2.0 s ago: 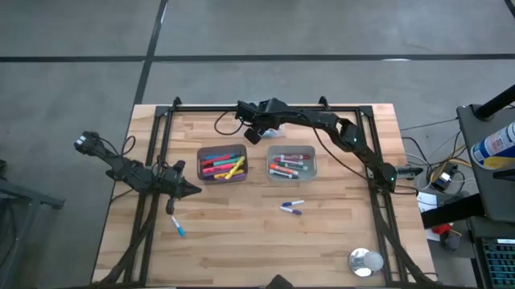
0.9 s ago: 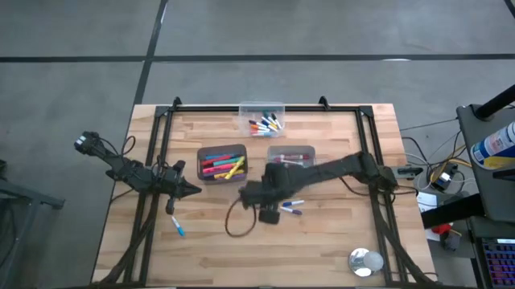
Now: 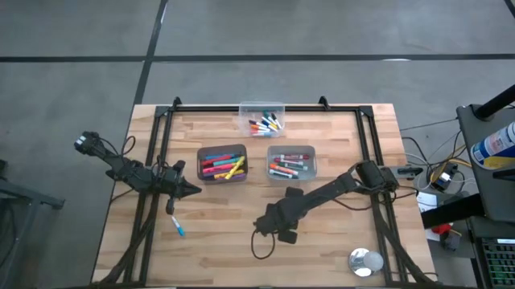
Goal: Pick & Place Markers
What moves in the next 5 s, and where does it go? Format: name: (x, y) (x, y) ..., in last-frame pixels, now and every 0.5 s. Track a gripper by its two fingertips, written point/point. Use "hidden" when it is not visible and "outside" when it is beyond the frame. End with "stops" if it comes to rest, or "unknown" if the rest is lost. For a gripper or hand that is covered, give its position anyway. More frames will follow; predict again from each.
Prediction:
white marker with purple cap: hidden hidden hidden hidden (291, 210) hidden hidden (262, 181) hidden hidden (268, 124)
robot's right gripper: (292, 218)/(293, 212) (289, 215)/(290, 210) (291, 214)/(292, 211) (289, 215)/(291, 210) (293, 213)/(295, 208) (293, 212)/(295, 208) (279, 213)/(280, 211) (258, 173)/(259, 172) (266, 126)/(267, 125) (264, 122)/(269, 118) (265, 157)/(268, 149)

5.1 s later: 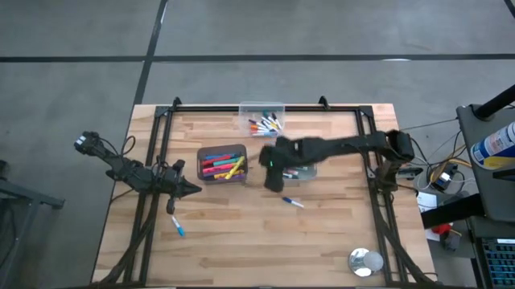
white marker with dark blue cap: (293, 202) hidden hidden hidden hidden (275, 210) (261, 162) (261, 128) (264, 116) hidden (260, 121)
robot's right gripper: (267, 169)/(269, 161) (277, 207)/(279, 199) (294, 209)/(297, 203) (296, 208)/(299, 202) (296, 208)/(297, 205) (279, 213)/(280, 212) (254, 170)/(255, 169) (264, 127)/(265, 127) (267, 119)/(268, 118) (262, 120)/(269, 115) (247, 130)/(254, 124)

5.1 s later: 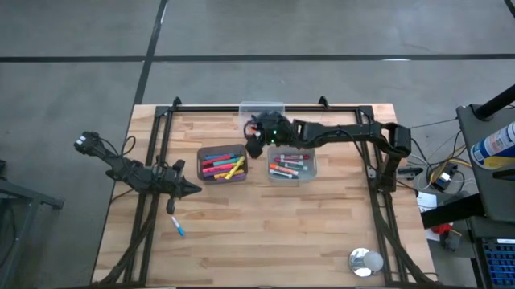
white marker with light blue cap: (178, 226) (178, 226) (178, 226) (178, 226) (178, 226) (178, 226) hidden hidden hidden (204, 214) (208, 214)
robot's left gripper: (201, 190)/(201, 190) (201, 189)/(201, 189) (199, 197)/(199, 197) (196, 205)/(196, 205) (201, 217)/(197, 223) (182, 220)/(180, 227) (178, 223)/(176, 230) (181, 223)/(180, 228) (186, 225)/(185, 227) (197, 221)/(197, 223) (211, 214)/(212, 216)
robot's right gripper: (245, 135)/(251, 128) (236, 173)/(240, 163) (234, 189)/(237, 178) (238, 190)/(241, 180) (236, 190)/(240, 180) (236, 192)/(239, 181) (236, 193)/(239, 182) (236, 193)/(239, 182) (234, 192)/(238, 182) (233, 199)/(236, 187) (228, 207)/(229, 195)

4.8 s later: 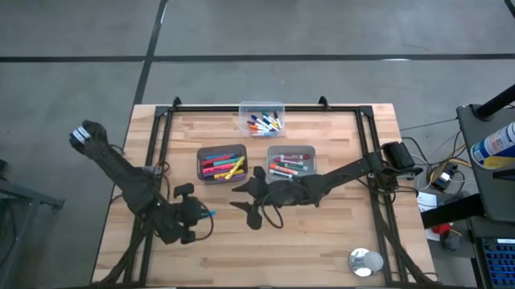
white marker with light blue cap: (206, 214) (211, 213) (217, 205) (223, 197) (225, 195) (225, 195) hidden hidden hidden hidden (265, 112)
robot's left gripper: (207, 214)/(207, 216) (212, 217)/(212, 219) (216, 202)/(216, 205) (222, 195)/(221, 198) (224, 192)/(224, 195) (224, 194)/(223, 198) (216, 191)/(216, 199) (215, 192)/(215, 200) (214, 190)/(213, 198) (212, 189)/(211, 197) (203, 182)/(201, 190)
robot's right gripper: (230, 203)/(232, 191) (226, 214)/(226, 200) (224, 208)/(224, 194) (223, 201)/(223, 188) (222, 198)/(222, 189) (222, 195)/(222, 192) (224, 184)/(225, 181) (244, 135)/(245, 133) (258, 111)/(260, 110) (262, 114)/(266, 110) (256, 126)/(261, 117)

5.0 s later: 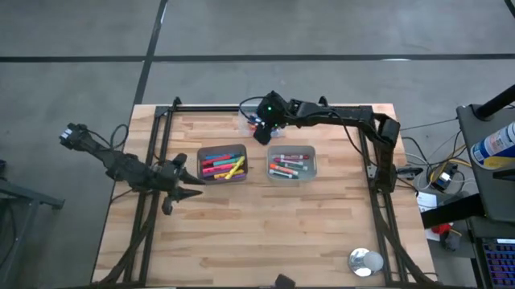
robot's left gripper: (203, 182)/(201, 190) (189, 183)/(185, 191) (190, 184)/(187, 192) (196, 192)/(192, 199) (196, 188)/(194, 195) (197, 189)/(194, 196) (195, 197)/(191, 204) stops
robot's right gripper: (256, 126)/(261, 117) (253, 145)/(254, 136) (282, 163)/(282, 154) (299, 170)/(299, 161) (313, 172)/(312, 163) (319, 174)/(318, 165) (323, 175)/(322, 165) stops

